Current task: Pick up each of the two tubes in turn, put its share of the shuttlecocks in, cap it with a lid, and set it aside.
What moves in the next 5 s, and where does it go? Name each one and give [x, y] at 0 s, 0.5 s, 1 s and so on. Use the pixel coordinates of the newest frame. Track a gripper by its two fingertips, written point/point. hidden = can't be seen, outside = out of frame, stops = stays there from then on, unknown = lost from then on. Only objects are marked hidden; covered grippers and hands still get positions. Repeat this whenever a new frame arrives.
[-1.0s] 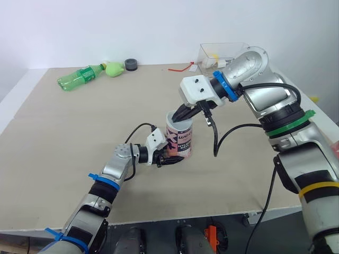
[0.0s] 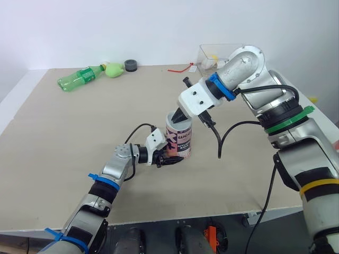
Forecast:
pink shuttlecock tube with white lid: [179, 136] [178, 136] [180, 140] [178, 139] [180, 139] [181, 139] [185, 142] [190, 145] [188, 147] [184, 148] [184, 147]
left gripper: [184, 158]/[179, 140] [183, 158]/[178, 140] [184, 161]/[179, 142] [184, 161]/[179, 142] [185, 161]/[180, 142] [186, 161]/[181, 142] [187, 164]/[183, 144] [187, 168]/[184, 147] [179, 170]/[176, 148] [169, 171]/[165, 148] [167, 172]/[162, 149]
right gripper: [173, 123]/[172, 120] [173, 121]/[171, 119] [173, 129]/[171, 126] [172, 128]/[170, 125] [173, 125]/[172, 123] [175, 122]/[173, 120] [185, 139]/[186, 128] [198, 160]/[201, 140] [192, 167]/[196, 145] [181, 170]/[186, 148] [177, 169]/[182, 148]

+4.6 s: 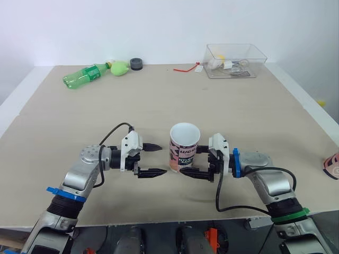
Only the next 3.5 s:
pink shuttlecock tube with white lid: [183, 149] [184, 147] [185, 145] [218, 137] [273, 127] [297, 126] [297, 130] [288, 128]
left gripper: [167, 171]/[163, 148] [167, 172]/[162, 149] [167, 173]/[162, 149] [172, 173]/[167, 149] [180, 172]/[175, 147] [186, 166]/[181, 142] stops
right gripper: [179, 170]/[184, 149] [177, 168]/[182, 148] [175, 166]/[180, 147] [203, 156]/[214, 142] [252, 140]/[270, 133] [272, 137]/[293, 133] [267, 143]/[289, 137] [259, 147]/[284, 139]

